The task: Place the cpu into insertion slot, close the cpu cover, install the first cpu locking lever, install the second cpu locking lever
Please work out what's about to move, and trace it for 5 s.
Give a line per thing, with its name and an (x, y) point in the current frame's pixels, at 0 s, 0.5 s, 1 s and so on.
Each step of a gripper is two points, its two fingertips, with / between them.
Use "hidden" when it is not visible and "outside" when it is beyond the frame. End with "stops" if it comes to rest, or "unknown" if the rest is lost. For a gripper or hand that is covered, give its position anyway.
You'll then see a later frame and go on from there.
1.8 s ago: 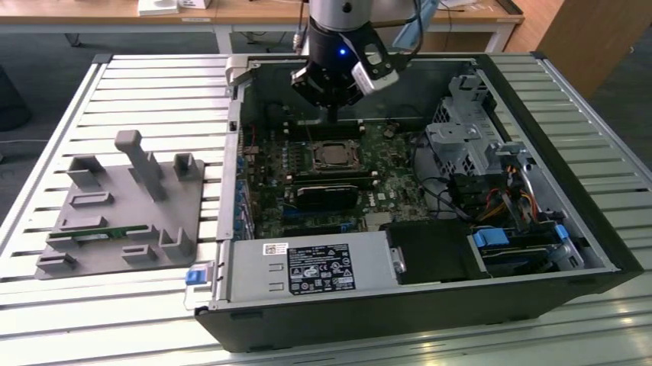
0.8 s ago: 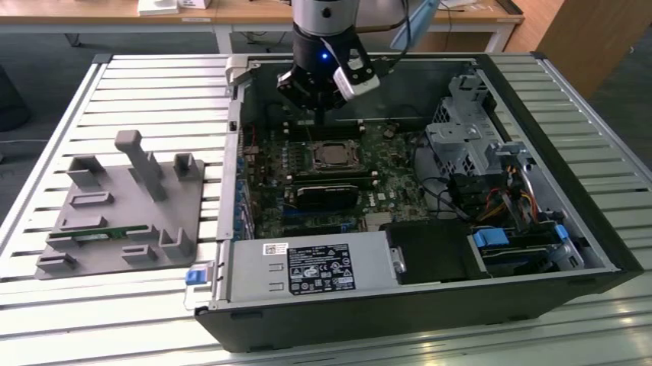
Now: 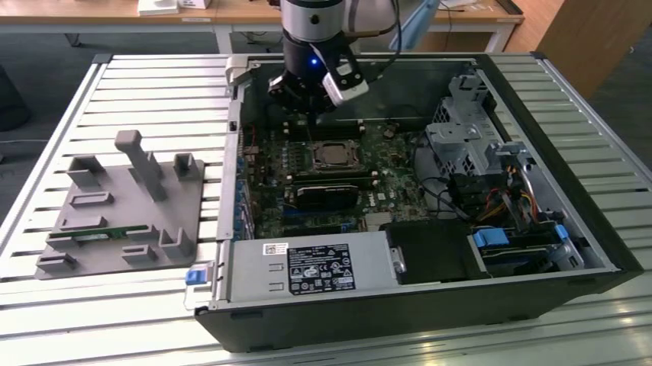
gripper: (311, 134)/(311, 134) (307, 135)/(307, 135) (306, 136)/(306, 136) (302, 137)/(301, 137) (299, 136)/(299, 136) (298, 135)/(298, 135) (297, 133)/(297, 133) stops

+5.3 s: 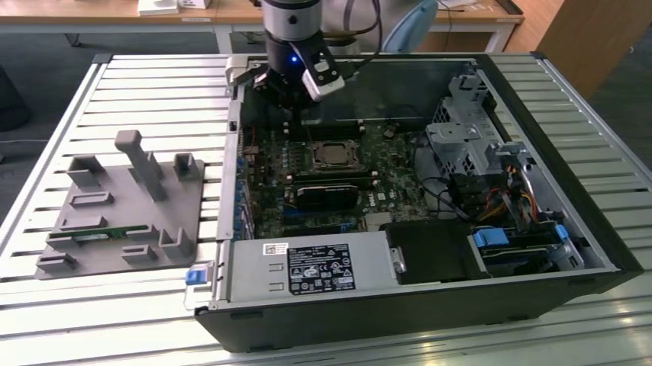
metal CPU locking lever: (309, 131) (309, 131) (310, 131) (312, 130) (320, 131) stops
gripper: (297, 129)/(296, 129) (300, 128)/(300, 128) (304, 128)/(303, 128) (308, 128)/(308, 128) (313, 128)/(313, 128) (317, 128)/(316, 128) (317, 126)/(317, 126) (318, 125)/(318, 125) (323, 126)/(323, 126) (325, 128)/(325, 128) (328, 130)/(327, 130)

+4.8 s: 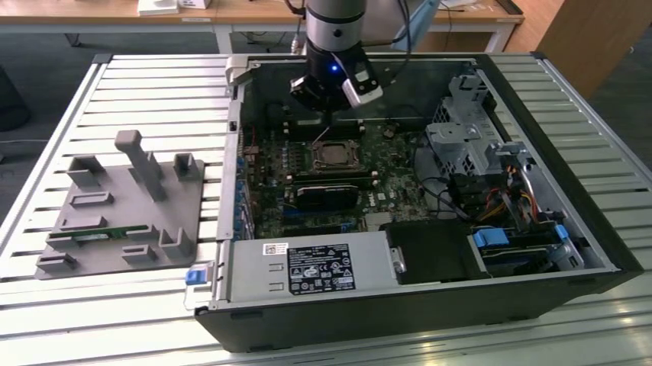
gripper: (326, 129)/(326, 129) (330, 131)/(330, 131) (334, 131)/(333, 131) (335, 132)/(335, 132) (336, 134)/(336, 134) (337, 135)/(337, 135) (338, 136)/(338, 136) (339, 137)/(339, 137) stops

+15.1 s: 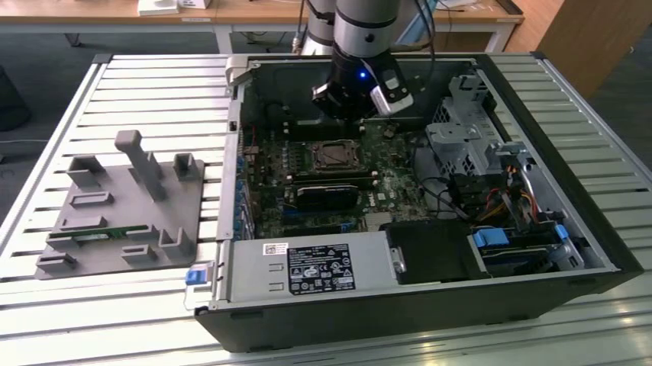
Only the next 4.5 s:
gripper: (346, 138)/(346, 138) (347, 133)/(346, 133) (347, 135)/(347, 135) (348, 139)/(348, 139) (347, 136)/(347, 136) (347, 139)/(347, 139) (348, 144)/(347, 144) (348, 149)/(348, 149) stops

